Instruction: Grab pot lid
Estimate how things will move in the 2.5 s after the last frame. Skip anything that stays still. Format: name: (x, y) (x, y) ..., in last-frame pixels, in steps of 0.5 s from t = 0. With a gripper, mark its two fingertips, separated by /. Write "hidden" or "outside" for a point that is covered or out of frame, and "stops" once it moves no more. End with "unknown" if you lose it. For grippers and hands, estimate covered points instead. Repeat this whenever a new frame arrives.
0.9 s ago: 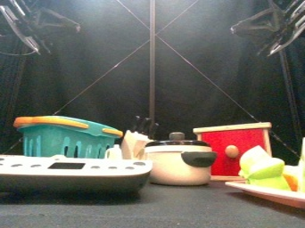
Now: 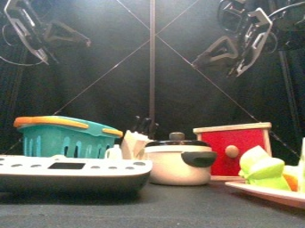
left gripper: (89, 44)/(58, 63) (92, 47)/(61, 66) (94, 54)/(63, 70) (95, 58)/(63, 72) (93, 59)/(62, 74) (86, 55)/(57, 72)
right gripper: (193, 66)/(227, 77) (181, 99)/(196, 104) (174, 122)/(181, 123) (171, 130)/(178, 130) (174, 135)/(180, 136) (168, 137)/(174, 137)

